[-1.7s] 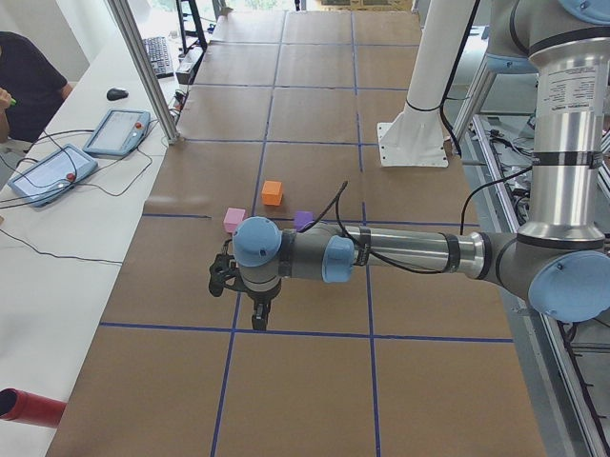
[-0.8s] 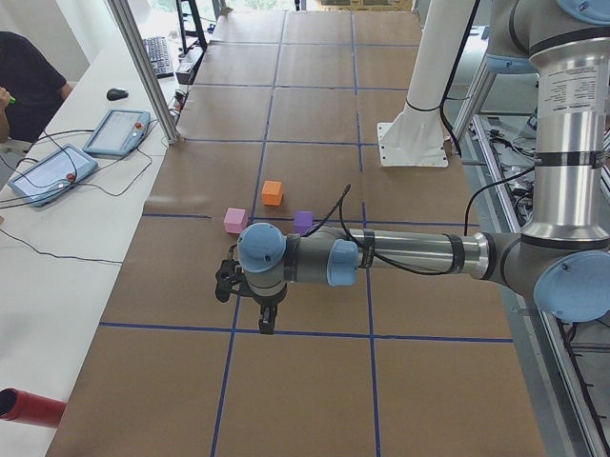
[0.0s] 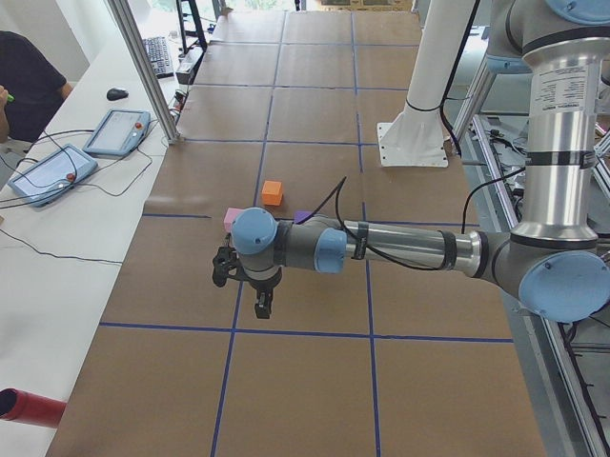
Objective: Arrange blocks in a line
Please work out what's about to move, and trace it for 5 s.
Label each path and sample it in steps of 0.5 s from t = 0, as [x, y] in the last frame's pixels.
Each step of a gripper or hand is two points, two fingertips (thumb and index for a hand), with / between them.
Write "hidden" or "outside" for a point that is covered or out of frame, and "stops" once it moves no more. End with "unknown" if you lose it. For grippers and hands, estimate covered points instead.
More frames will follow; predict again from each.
orange block: [272, 193] [272, 193] [272, 193] [272, 193] [272, 193] [272, 193] [272, 193] [272, 193] [268, 190] [263, 184] [260, 187]
black robot gripper: [262, 318]/[265, 304] [263, 263]/[262, 252] [264, 207]/[260, 200] [266, 192]/[261, 186] [268, 192]/[264, 185] [270, 194]/[267, 186] [273, 198]/[270, 190] [272, 200]/[271, 192] [269, 197]/[268, 189] [264, 191]/[263, 183] [261, 193]/[260, 184]

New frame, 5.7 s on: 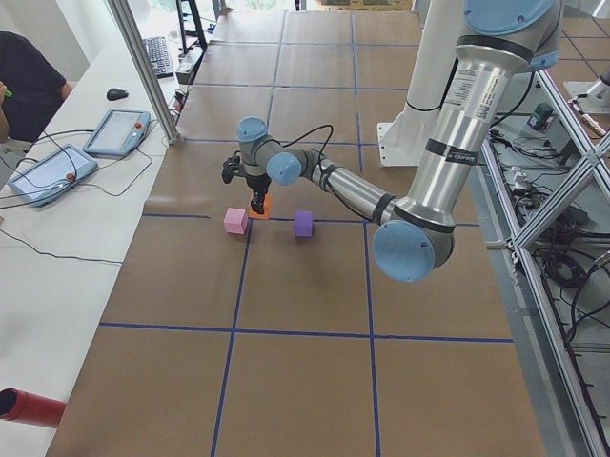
orange block: [260, 207] [263, 218] [265, 223] [267, 223] stops
black robot gripper: [260, 213]/[257, 204] [262, 225]/[259, 215] [263, 229]/[260, 220] [264, 229]/[262, 220] [265, 230]/[263, 220] [266, 230]/[265, 221] [267, 231]/[264, 221] [266, 229]/[263, 219] [263, 225]/[260, 216] [260, 221]/[257, 213] [256, 239]/[254, 230]

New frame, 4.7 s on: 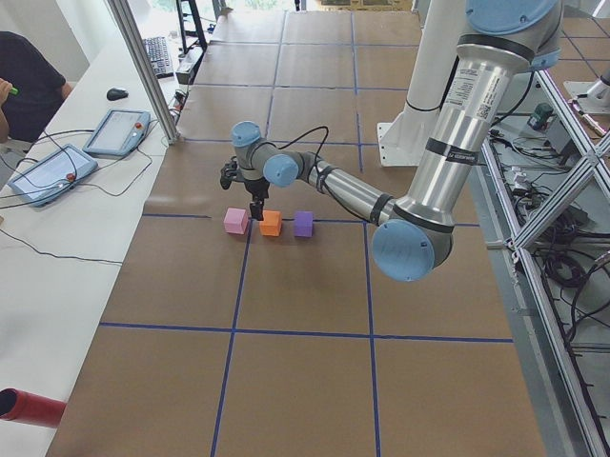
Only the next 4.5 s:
black robot gripper: [259, 220]/[255, 211] [254, 250]/[253, 240] [249, 279]/[250, 268] [262, 309]/[263, 295] [271, 331]/[272, 317] [272, 340]/[273, 325] [272, 340]/[273, 325] [273, 339]/[274, 324] stops
person's hand: [12, 87]/[10, 92] [13, 88]/[8, 82] [14, 89]/[6, 73] [14, 90]/[9, 87] [12, 94]/[9, 99] [9, 100]/[6, 106] [7, 99]/[4, 105] [6, 98]/[3, 104] stops

